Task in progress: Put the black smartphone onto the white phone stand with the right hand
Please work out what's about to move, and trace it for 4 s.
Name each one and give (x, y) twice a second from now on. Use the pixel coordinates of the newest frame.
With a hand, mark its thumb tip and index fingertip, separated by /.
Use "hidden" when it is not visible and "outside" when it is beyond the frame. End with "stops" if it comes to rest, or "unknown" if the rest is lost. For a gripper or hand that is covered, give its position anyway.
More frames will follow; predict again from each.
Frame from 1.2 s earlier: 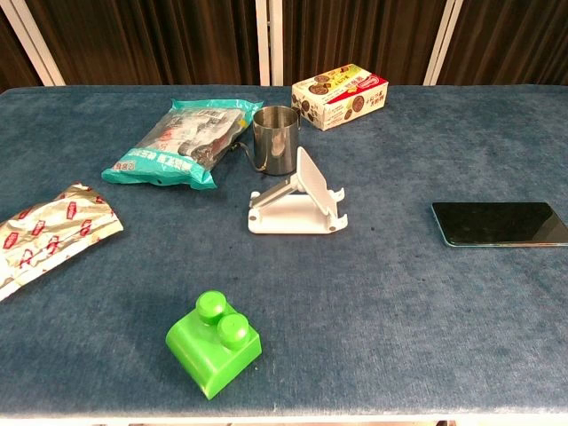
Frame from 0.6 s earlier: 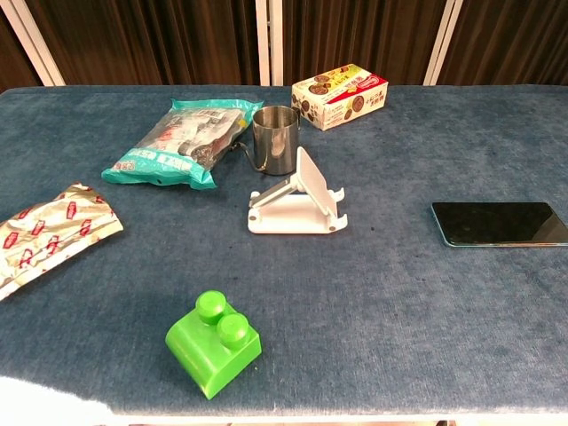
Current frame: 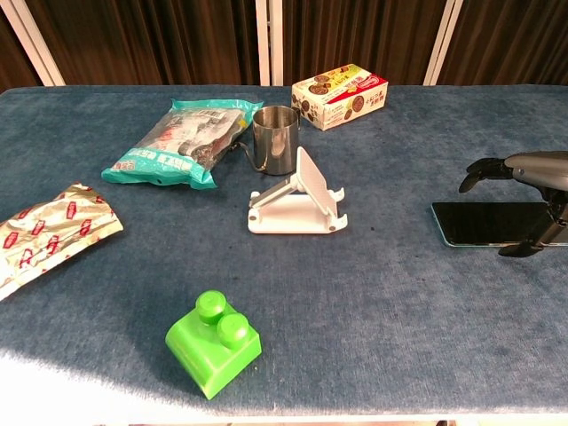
black smartphone: (501, 224) (501, 223) (494, 216) (474, 193) (417, 147) (323, 133) (306, 137) (304, 151) (304, 158)
right robot hand: (500, 253)/(461, 191) (488, 252)/(456, 200) (477, 240)/(454, 191) (459, 213)/(441, 161) (404, 164)/(387, 106) (309, 143)/(291, 92) (290, 145)/(279, 97) (290, 161)/(280, 111) (301, 157)/(292, 116)

